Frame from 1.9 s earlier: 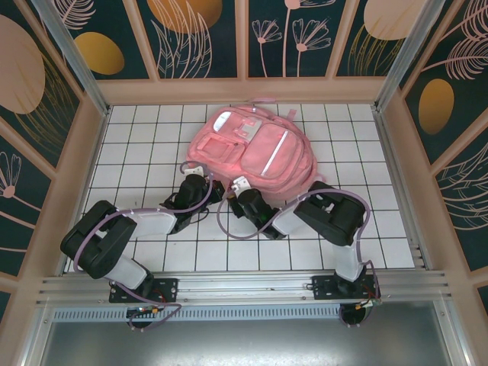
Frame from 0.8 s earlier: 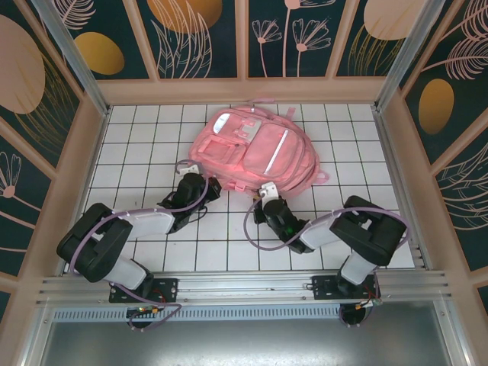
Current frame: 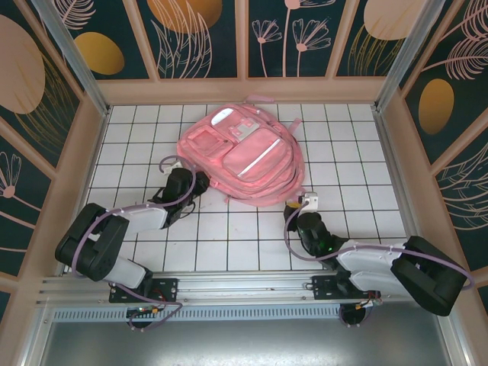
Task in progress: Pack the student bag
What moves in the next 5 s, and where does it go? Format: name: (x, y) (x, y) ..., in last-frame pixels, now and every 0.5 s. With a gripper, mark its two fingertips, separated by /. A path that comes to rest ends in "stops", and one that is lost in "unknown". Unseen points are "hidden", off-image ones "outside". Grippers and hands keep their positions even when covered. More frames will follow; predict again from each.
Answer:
robot's left gripper: (196, 182)/(204, 177) (207, 201)/(217, 198) (227, 200)/(237, 199) (229, 195)/(241, 195) (231, 197)/(239, 198) (233, 202)/(237, 202) (234, 204)/(234, 204) (236, 203)/(237, 203) (263, 207)/(263, 207) (230, 185)/(241, 186) (197, 174)/(211, 169)
robot's right gripper: (289, 204)/(293, 204) (274, 195)/(281, 194) (268, 194)/(276, 193) (267, 196)/(275, 194) (267, 197)/(275, 195) (266, 198)/(275, 196) (266, 198)/(275, 196) (266, 198)/(275, 196) (269, 195)/(278, 193) (268, 202)/(278, 200) (265, 200)/(276, 200)

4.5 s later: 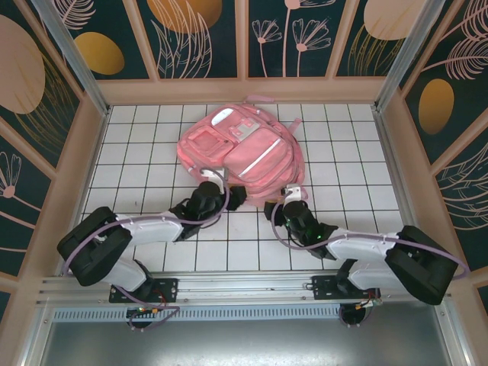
robot's left gripper: (233, 187)/(244, 187) (196, 174)/(212, 169) (213, 175)/(213, 175) (217, 182)/(220, 180) (210, 186)/(222, 179) (199, 187)/(213, 178) stops
robot's right gripper: (268, 201)/(279, 200) (265, 201)/(276, 200) (278, 186)/(289, 187) (285, 191)/(297, 193) (255, 199)/(260, 200) (246, 205)/(252, 205) (249, 204)/(256, 205) stops

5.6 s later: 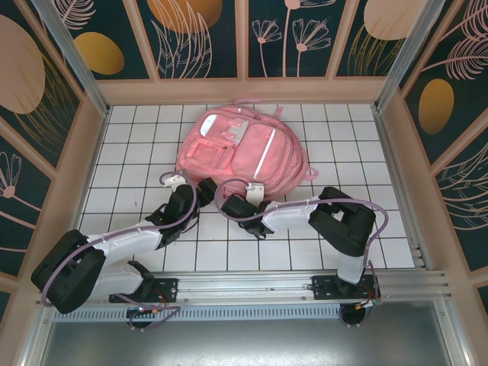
robot's left gripper: (196, 189)/(211, 181) (195, 189)/(210, 181) (195, 189)/(210, 181) (195, 189)/(210, 181) (195, 189)/(210, 181) (195, 189)/(210, 181) (195, 189)/(210, 181) (197, 190)/(212, 182) (217, 203)/(230, 195) (223, 201)/(236, 192) (223, 202)/(237, 193)
robot's right gripper: (248, 206)/(255, 206) (246, 206)/(253, 207) (247, 205)/(254, 205) (246, 202)/(253, 203) (247, 200)/(254, 201) (253, 203)/(256, 203) (261, 206)/(265, 207) (268, 208)/(268, 208) (268, 204)/(268, 204) (264, 207)/(270, 207) (261, 203)/(267, 203)

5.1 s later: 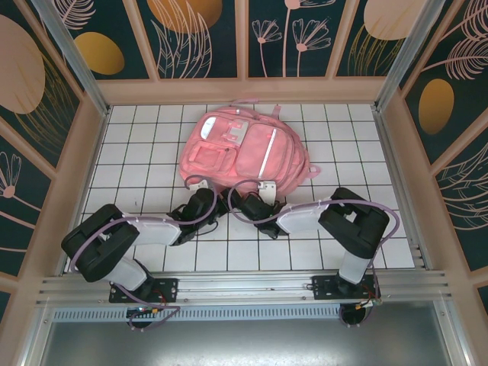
pink backpack: (245, 154) (245, 154) (239, 154) (223, 158) (223, 158) (223, 157) stops
robot's left gripper: (224, 202)/(237, 193) (231, 199)/(241, 192) (230, 193)/(231, 192) (198, 193)/(199, 192) (199, 194)/(200, 193) (199, 194)/(200, 193) (200, 194)/(201, 193) stops
robot's right gripper: (263, 202)/(265, 202) (263, 202)/(263, 202) (260, 203)/(260, 203) (279, 205)/(279, 205) (246, 206)/(251, 205) (225, 210)/(228, 208) (226, 210)/(232, 207) (229, 207)/(235, 205) (232, 206)/(238, 204) (230, 204)/(238, 203) (236, 200)/(244, 198)

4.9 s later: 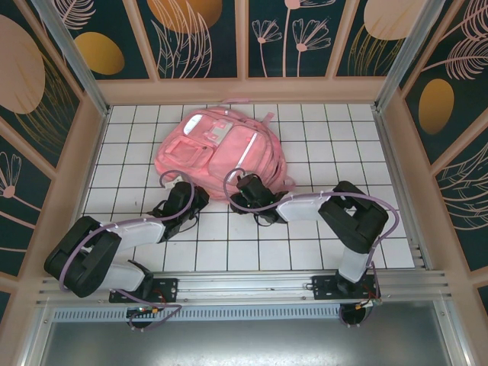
robot's left gripper: (203, 194)/(204, 193) (203, 194)/(204, 193) (202, 193)/(203, 192) (202, 193)/(203, 192) (202, 193)/(203, 192) (202, 193)/(203, 192) (202, 193)/(203, 192) (202, 194)/(203, 193) (201, 193)/(203, 192) (193, 192)/(194, 191) (194, 198)/(202, 192)
robot's right gripper: (235, 200)/(243, 198) (236, 200)/(242, 199) (235, 201)/(239, 200) (236, 199)/(242, 198) (237, 197)/(244, 197) (228, 199)/(234, 198) (226, 201)/(233, 199) (232, 200)/(232, 200) (239, 199)/(239, 199) (267, 206)/(267, 206) (245, 200)/(249, 198)

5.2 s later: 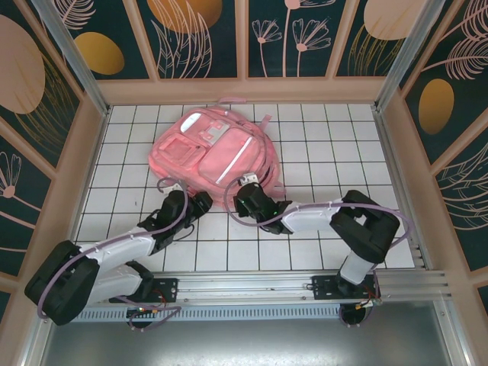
pink backpack: (215, 156) (215, 156) (215, 156) (215, 156) (215, 155) (215, 154) (212, 152) (209, 149) (206, 146) stops
robot's left gripper: (200, 202)/(208, 196) (217, 192)/(228, 190) (231, 192)/(241, 195) (242, 191)/(250, 195) (243, 186)/(243, 186) (241, 180)/(242, 180) (239, 177)/(240, 178) (231, 172)/(241, 175) (202, 164)/(214, 162) (175, 198)/(183, 189) (184, 189)/(189, 181)
robot's right gripper: (238, 197)/(243, 196) (247, 201)/(255, 200) (265, 205)/(274, 205) (268, 207)/(277, 207) (263, 206)/(272, 206) (245, 209)/(252, 207) (229, 204)/(236, 202) (228, 201)/(234, 200) (221, 207)/(228, 204) (215, 207)/(223, 204) (212, 206)/(220, 202)

